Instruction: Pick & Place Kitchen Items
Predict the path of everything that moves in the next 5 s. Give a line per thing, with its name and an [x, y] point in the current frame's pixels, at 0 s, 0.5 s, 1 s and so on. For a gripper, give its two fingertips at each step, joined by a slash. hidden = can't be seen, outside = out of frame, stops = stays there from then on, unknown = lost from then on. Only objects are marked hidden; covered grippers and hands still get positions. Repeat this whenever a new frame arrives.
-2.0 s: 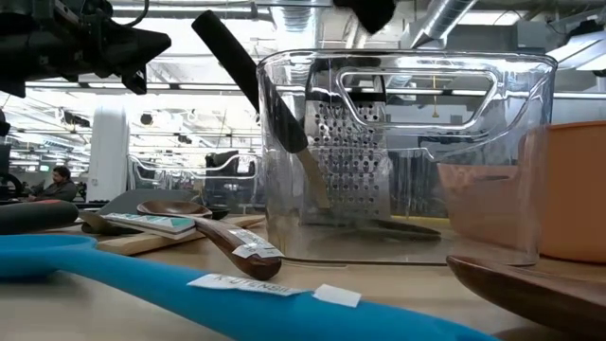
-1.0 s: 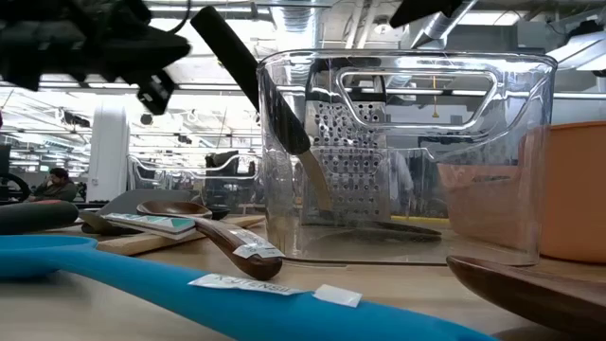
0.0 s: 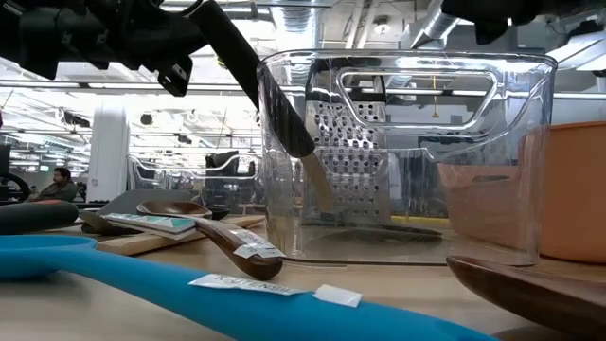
large clear plastic bin: [405, 156] [405, 156] [405, 156] [405, 156] [405, 156] [405, 156] [405, 156] [408, 156] [421, 154] stops
robot's left gripper: [210, 33]/[210, 32] [233, 115]/[233, 114] [280, 98]/[280, 98] [283, 89]/[283, 89] [256, 107]/[256, 107] [213, 86]/[212, 86] [233, 88]/[233, 88] [232, 48]/[231, 48] [244, 48]/[244, 48] [198, 59]/[197, 58] [206, 76]/[205, 75]
robot's right gripper: [445, 4]/[445, 4] outside outside stops

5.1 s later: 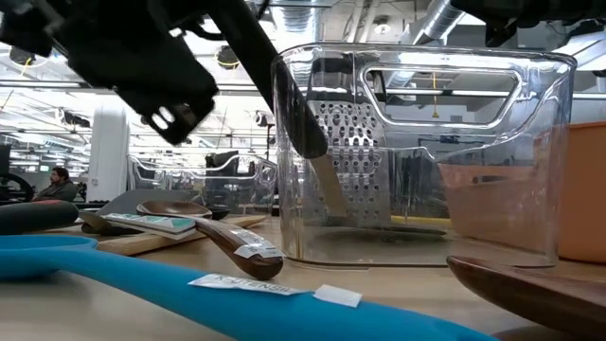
black-handled metal spatula: [307, 129] [330, 123] [343, 120] [348, 123] stops
robot's left gripper: [219, 90]/[218, 90] [278, 38]/[277, 37] outside outside [238, 36]/[238, 36] [211, 40]/[211, 40] [195, 35]/[195, 34] [198, 42]/[198, 42] [210, 40]/[210, 39] [214, 37]/[214, 37] [215, 38]/[215, 38]
robot's right gripper: outside outside outside outside [453, 1]/[453, 1] [450, 8]/[450, 8] [447, 13]/[447, 13] [429, 45]/[429, 45] [423, 57]/[423, 57] [425, 46]/[425, 46] [424, 52]/[424, 52]

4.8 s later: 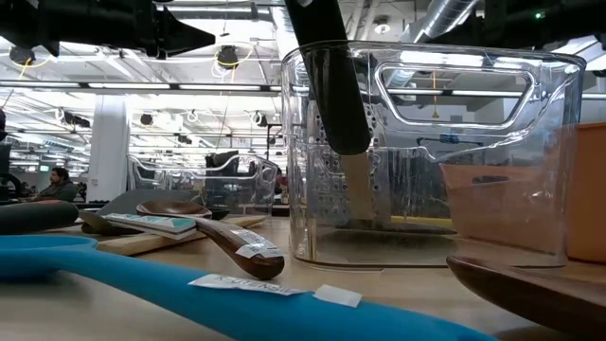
robot's right gripper: [425, 48]/[425, 48] [424, 57]/[424, 57] [423, 52]/[423, 52] [421, 31]/[421, 31] [406, 84]/[406, 84] [394, 112]/[394, 112] [388, 122]/[388, 122] [391, 125]/[391, 125] [394, 120]/[394, 120] [412, 117]/[412, 117] [394, 143]/[394, 143]

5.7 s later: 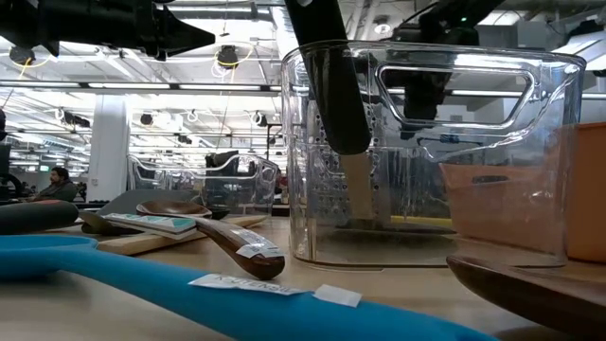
yellow plastic spoon: [413, 221] [413, 221] [413, 221] [413, 221] [413, 221] [413, 221] [413, 221] [413, 221] [413, 221] [423, 198] [424, 159]
robot's right gripper: [402, 135]/[402, 135] [414, 151]/[414, 152] [416, 158]/[417, 162] [423, 188]/[424, 192] [424, 205]/[426, 209] [431, 214]/[432, 220] [437, 224]/[438, 229] [433, 226]/[433, 227] [432, 224]/[433, 225] [418, 195]/[418, 195] [418, 137]/[418, 138]

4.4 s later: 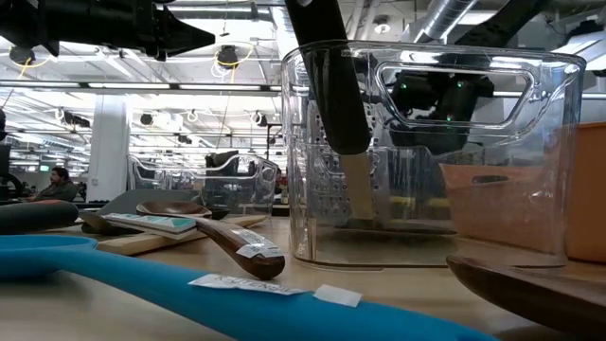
yellow plastic spoon: [421, 205] [428, 170] [406, 111] hidden hidden hidden hidden hidden [277, 34] [261, 68] [241, 111]
robot's left gripper: [215, 38]/[215, 38] [215, 38]/[215, 38] [220, 29]/[220, 29] [237, 20]/[243, 10] [274, 22]/[284, 13] [286, 7]/outside [287, 9]/[291, 5] [286, 8]/[286, 8] outside [262, 23]/[262, 23] [254, 82]/[254, 82]
robot's right gripper: [420, 202]/[420, 203] [417, 151]/[418, 152] [398, 99]/[399, 99] [342, 60]/[343, 60] [318, 51]/[318, 50] [316, 47]/[318, 46] [316, 47]/[318, 46] [321, 47]/[322, 47] [369, 28]/[369, 28] [394, 42]/[394, 42] [404, 65]/[404, 65]

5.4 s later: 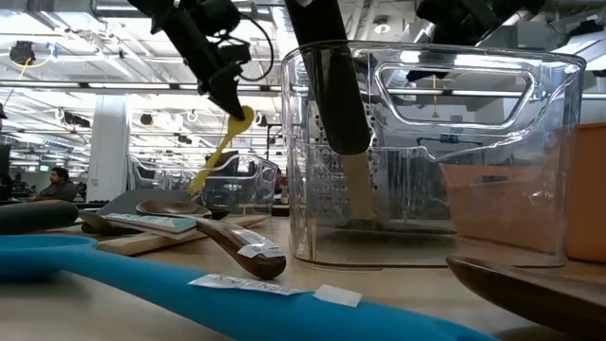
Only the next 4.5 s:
yellow plastic spoon: [224, 145] [213, 160] [205, 175] [205, 192] [205, 212] stops
robot's left gripper: [241, 119]/[241, 119] [225, 143]/[225, 143] [223, 164]/[223, 164] [226, 166]/[228, 168] [236, 117]/[238, 117] [225, 52]/[225, 51] [206, 41]/[206, 41] stops
robot's right gripper: [407, 80]/[407, 80] [403, 87]/[403, 87] [404, 93]/[404, 93] stops

